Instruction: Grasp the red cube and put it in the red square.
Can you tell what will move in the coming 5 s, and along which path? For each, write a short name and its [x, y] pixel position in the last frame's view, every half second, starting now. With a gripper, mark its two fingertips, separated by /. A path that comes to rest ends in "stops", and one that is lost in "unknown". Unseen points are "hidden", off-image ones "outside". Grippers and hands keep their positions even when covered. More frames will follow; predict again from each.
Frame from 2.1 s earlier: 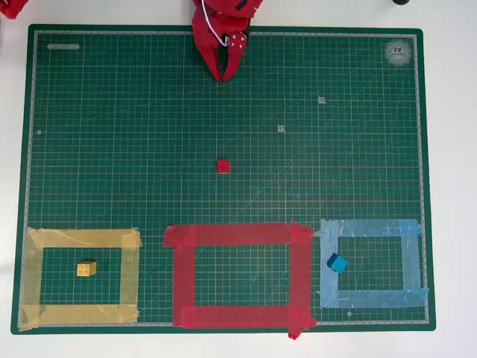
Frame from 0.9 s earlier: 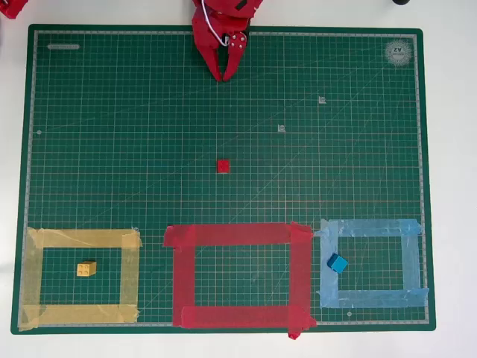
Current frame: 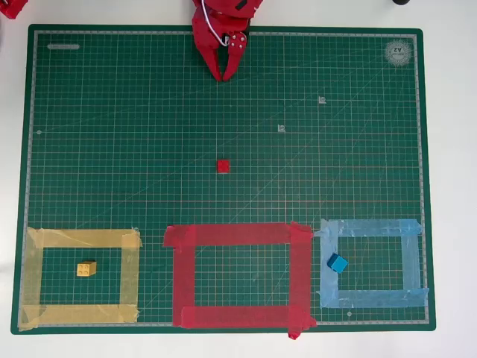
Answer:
gripper: [220, 82]/[221, 82] [220, 81]/[221, 81] [220, 81]/[221, 81] [219, 100]/[220, 101] [211, 140]/[212, 140] [210, 187]/[211, 187] [212, 202]/[213, 202] [215, 213]/[216, 213] [228, 178]/[228, 178] [224, 158]/[225, 158] [218, 155]/[225, 155]

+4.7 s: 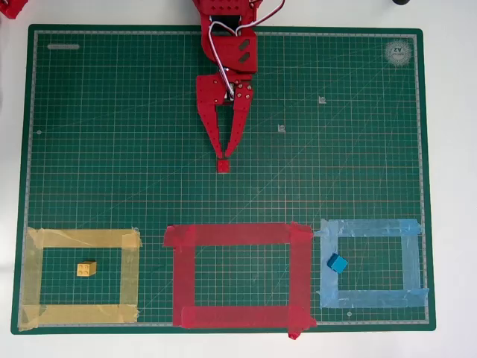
red cube: [223, 166] [223, 166] [223, 166] [223, 166] [224, 170] [230, 193] [236, 216] [247, 237] [254, 255] [242, 267] [235, 268]
gripper: [224, 158]/[225, 158] [216, 155]/[228, 156] [216, 155]/[235, 156] [213, 166]/[232, 166] [214, 172]/[228, 172] [214, 172]/[223, 172] [219, 201]/[229, 201] [249, 247]/[259, 246] [252, 264]/[262, 263] [235, 272]/[245, 272] [229, 278]/[239, 278]

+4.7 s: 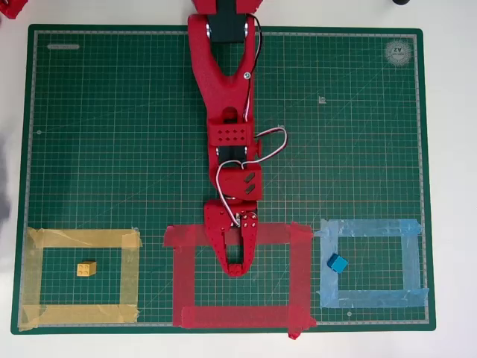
gripper: [232, 276]/[241, 276] [229, 274]/[238, 274] [229, 266]/[238, 267] [229, 268]/[238, 268] [229, 268]/[239, 269] [229, 269]/[243, 270] [228, 266]/[245, 267] [223, 195]/[242, 196] [225, 143]/[242, 143] [225, 123]/[241, 123] [224, 97]/[239, 97]

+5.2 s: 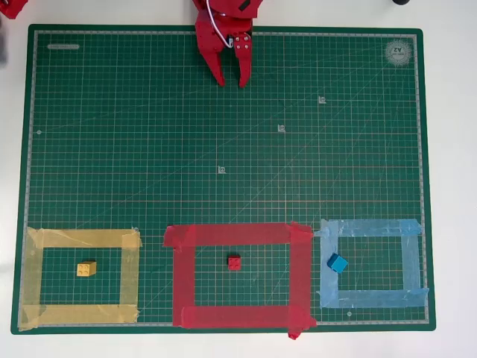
gripper: [224, 88]/[238, 89] [223, 83]/[237, 84] [223, 83]/[237, 84] [223, 82]/[223, 82] stops

